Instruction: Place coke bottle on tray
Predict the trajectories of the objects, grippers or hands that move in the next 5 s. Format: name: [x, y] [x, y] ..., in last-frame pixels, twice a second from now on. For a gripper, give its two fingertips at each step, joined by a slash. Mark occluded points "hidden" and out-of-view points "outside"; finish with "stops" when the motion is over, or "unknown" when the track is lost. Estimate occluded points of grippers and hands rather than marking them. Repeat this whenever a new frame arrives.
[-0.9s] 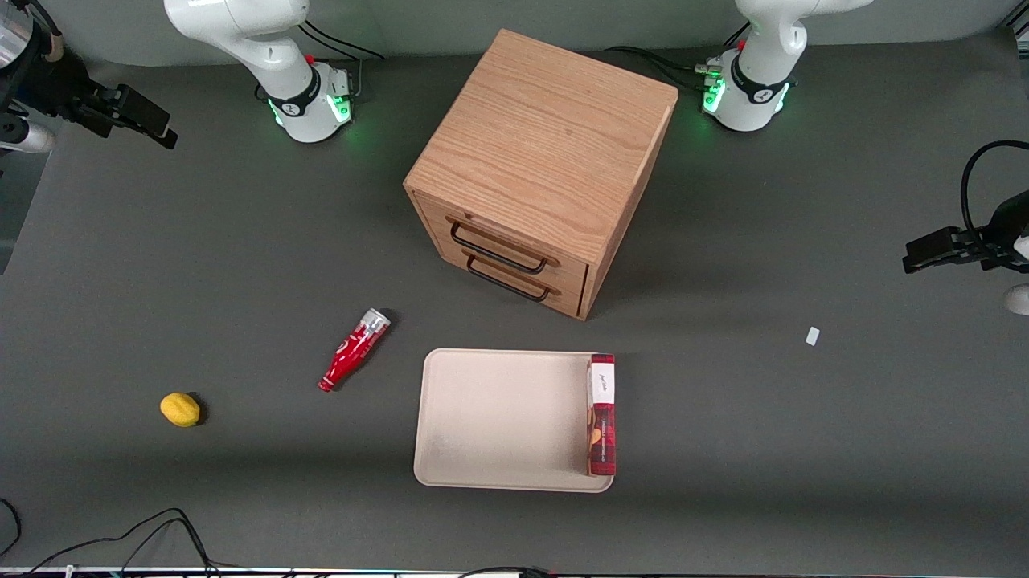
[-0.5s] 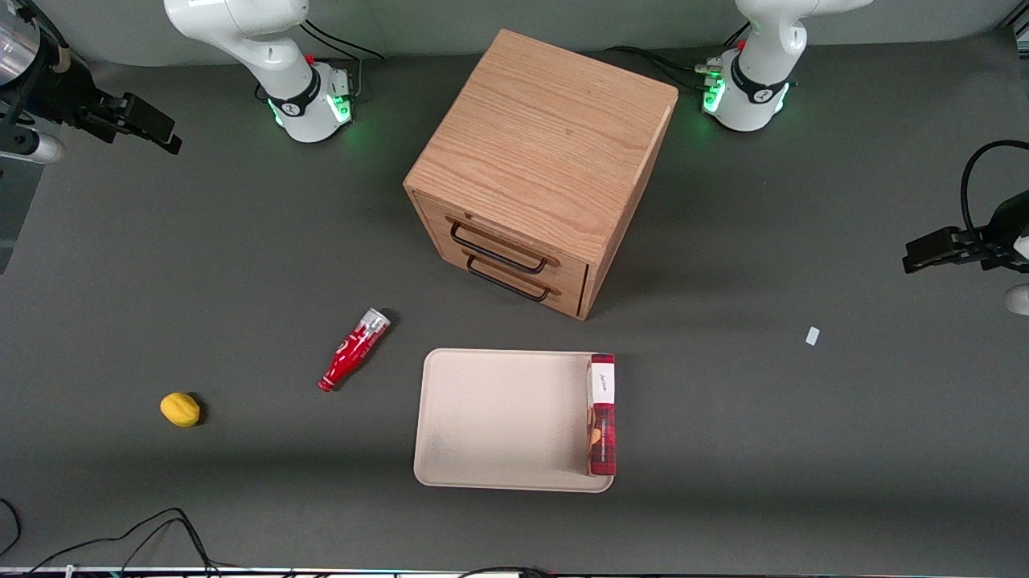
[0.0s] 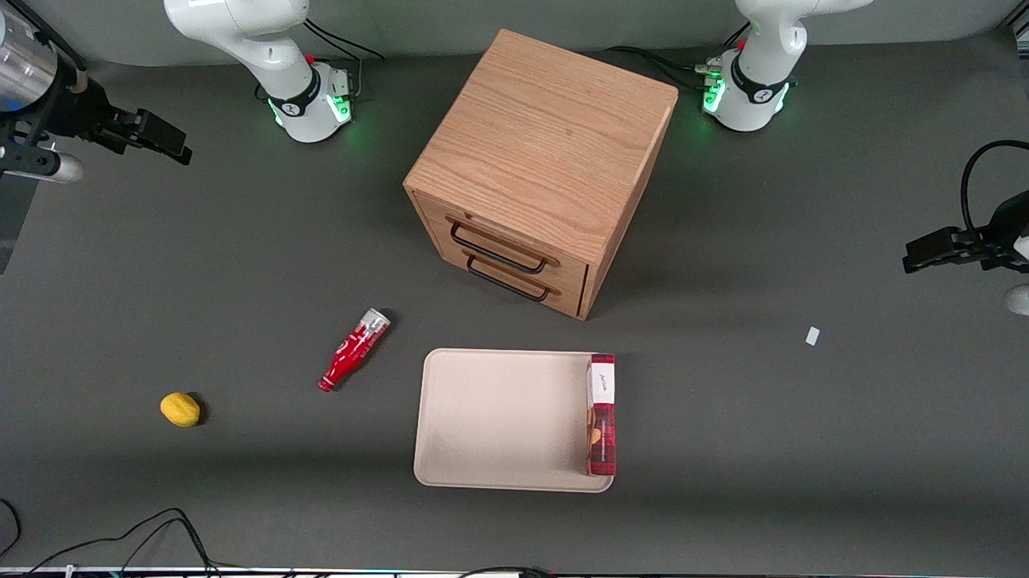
red coke bottle: [355, 348] [355, 348] [355, 348] [355, 348] [356, 349] [353, 352] [331, 356] [308, 360] [340, 379] [411, 410] [445, 423]
gripper: [127, 147]/[186, 157] [211, 219]/[266, 236] [308, 304]/[345, 332] [340, 329]/[371, 357] [351, 335]/[380, 362] [358, 341]/[376, 356] [350, 346]/[370, 359] [296, 347]/[325, 353] [347, 363]/[378, 364] [416, 408]/[442, 408] [437, 416]/[460, 416]

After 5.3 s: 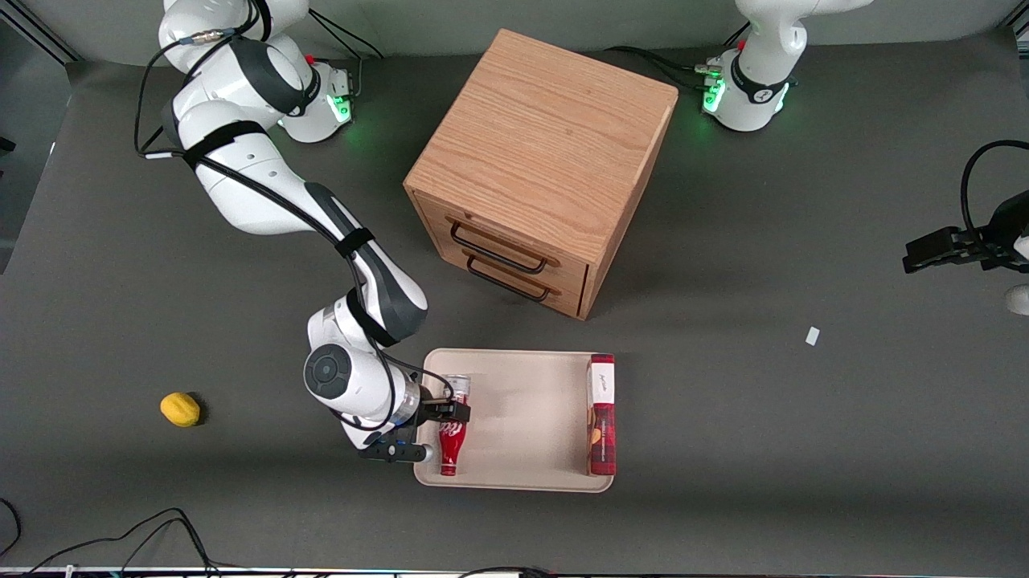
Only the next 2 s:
gripper: [426, 419]/[465, 421] [426, 416]/[467, 417] [390, 411]/[437, 412] [231, 310]/[293, 318] [101, 190]/[164, 205]

